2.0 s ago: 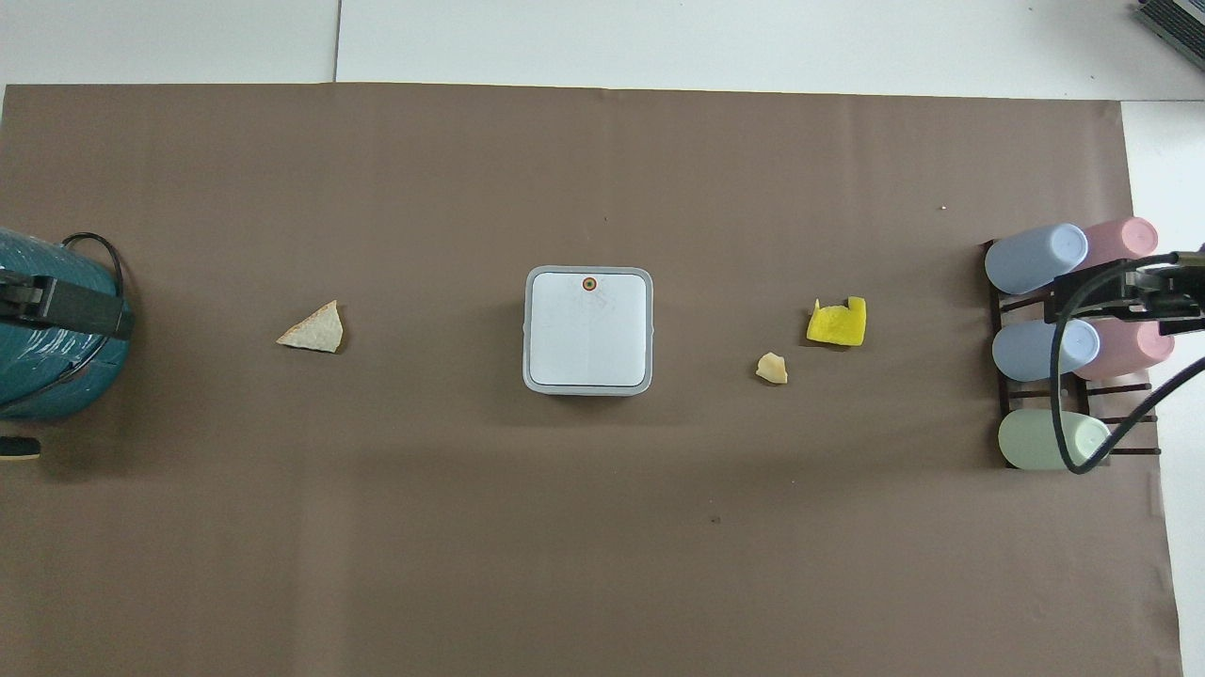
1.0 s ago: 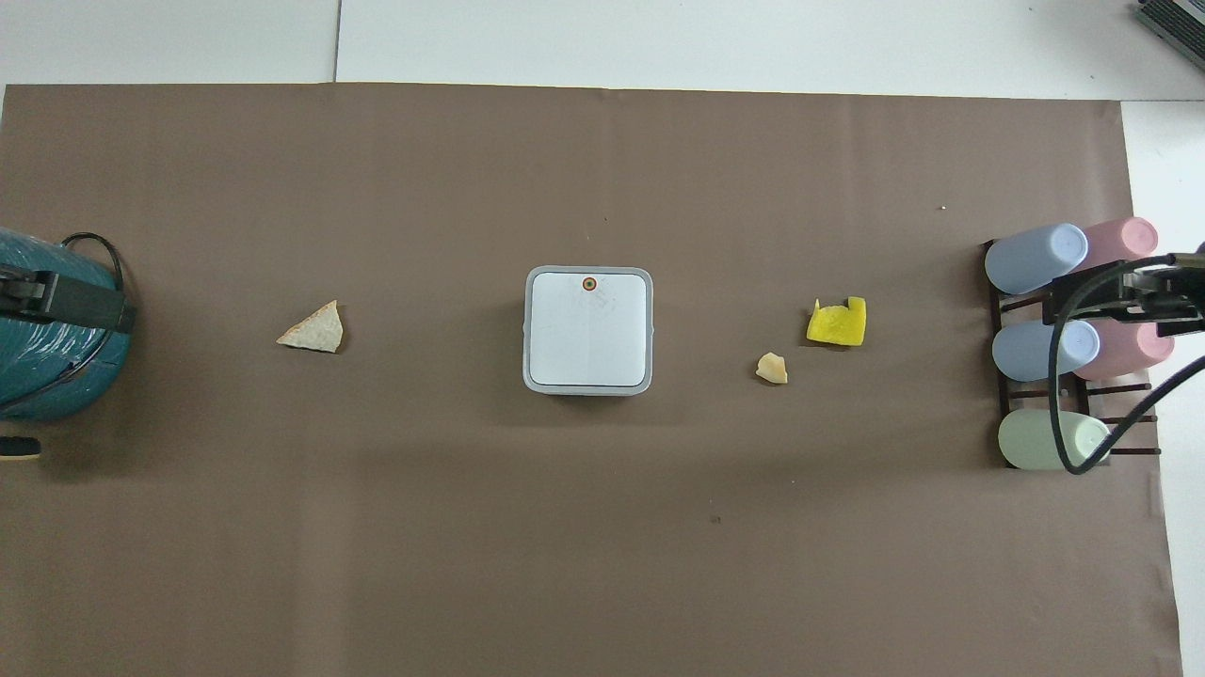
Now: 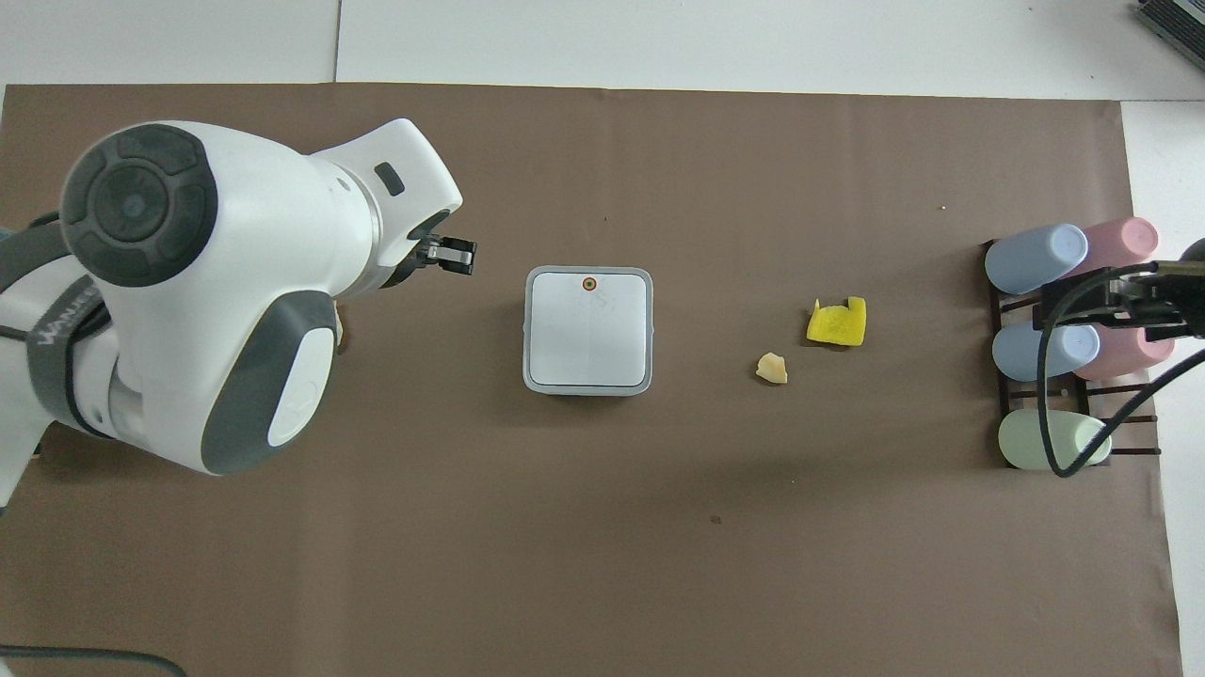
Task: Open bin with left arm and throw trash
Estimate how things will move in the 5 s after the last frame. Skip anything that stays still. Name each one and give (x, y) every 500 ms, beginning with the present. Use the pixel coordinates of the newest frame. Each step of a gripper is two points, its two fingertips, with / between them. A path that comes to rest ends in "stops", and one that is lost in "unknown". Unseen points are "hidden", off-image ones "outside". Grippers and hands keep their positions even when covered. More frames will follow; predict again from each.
yellow and green sponge piece: (836, 322) (836, 322) (836, 322) (836, 322) (836, 322) (835, 321) (834, 320) (840, 300) (641, 276) (582, 303) (559, 312)
robot's left gripper: (436, 248)/(423, 245) (527, 236)/(526, 236) (571, 252)/(570, 251) (589, 273)/(588, 272) (592, 281)/(591, 281) (578, 278)/(577, 278) (481, 264)/(479, 264) (349, 232)/(335, 228) (303, 272)/(255, 251) (287, 330)/(239, 282) (301, 364)/(265, 310)
robot's right gripper: (1150, 327)/(1042, 317) (1056, 300)/(962, 295) (903, 303)/(826, 311) (847, 303)/(780, 317) (861, 309)/(800, 328) (848, 320)/(804, 334) (824, 319)/(823, 319) (785, 271)/(784, 271) (620, 253)/(620, 253) (572, 285)/(571, 284) (587, 303)/(563, 291)

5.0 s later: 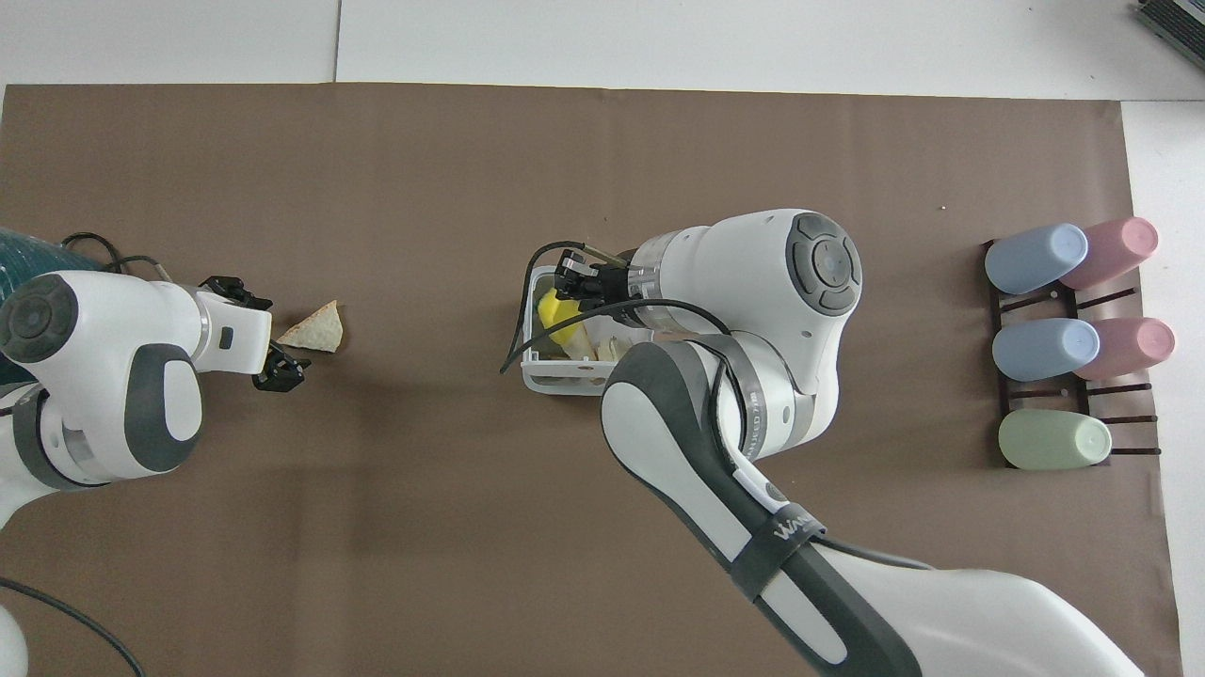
triangular bread piece: (314, 329) (314, 329) (322, 312) (387, 251) (504, 256) (589, 292) (602, 312) (606, 339) stops
small bread scrap: hidden hidden (770, 369) (770, 369) (770, 369) (770, 369) (770, 369) hidden hidden (631, 280) (607, 292)
robot's left gripper: (299, 361)/(263, 307) (311, 365)/(287, 328) (300, 334)/(294, 326) (360, 277)/(355, 272) (486, 286)/(480, 281) (561, 322)/(556, 317) (580, 335)/(553, 310) (570, 336)/(512, 285) (363, 330)/(288, 290) (223, 314)/(136, 287) (181, 275)/(81, 254)
robot's right gripper: (585, 302)/(566, 292) (618, 301)/(555, 269) (766, 241)/(698, 214) (846, 285)/(781, 306) (817, 333)/(767, 370) (806, 345)/(762, 379) (789, 347)/(756, 373) (772, 355)/(766, 359) (768, 331)/(763, 334) (703, 257)/(697, 256) (586, 286)/(580, 285)

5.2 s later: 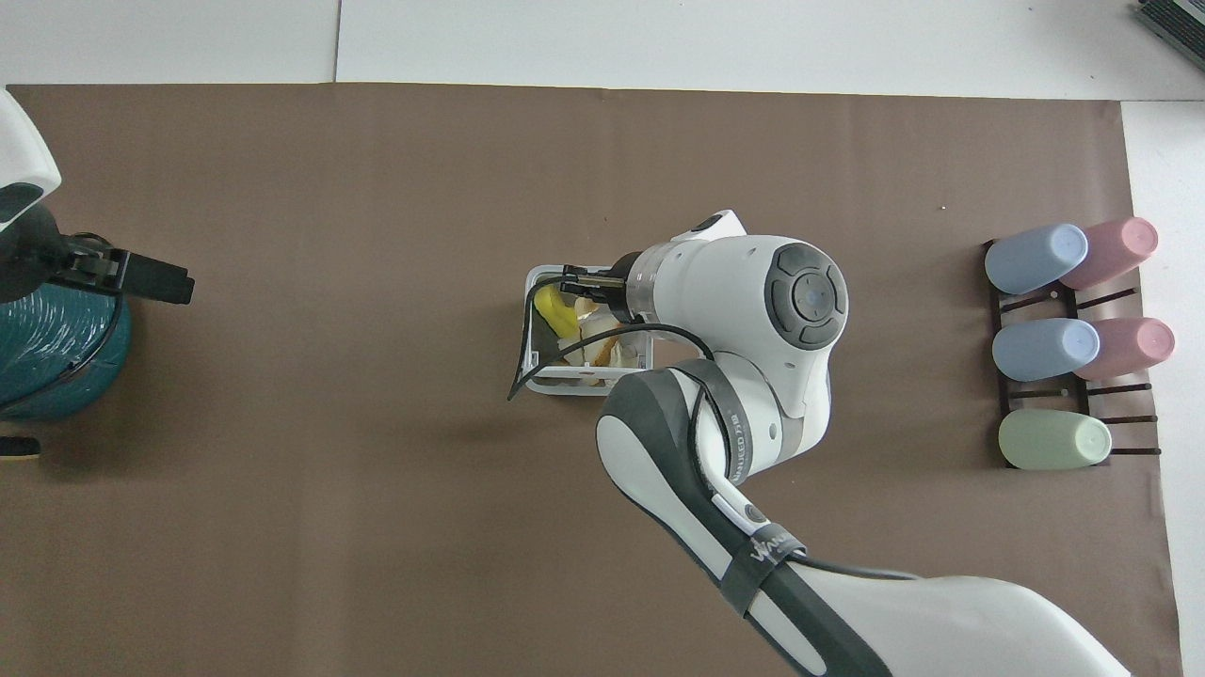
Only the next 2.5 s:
yellow and green sponge piece: (555, 310) (572, 323) (595, 318) stops
robot's left gripper: (182, 290)/(80, 272) (183, 297)/(80, 283) (183, 297)/(80, 284) (179, 299)/(76, 286) (174, 310)/(70, 298) (157, 312)/(51, 300)
robot's right gripper: (593, 288)/(583, 287) (610, 308)/(561, 299) (715, 238)/(643, 225) (933, 244)/(849, 231) (1126, 307)/(1026, 294) outside/(1128, 349)

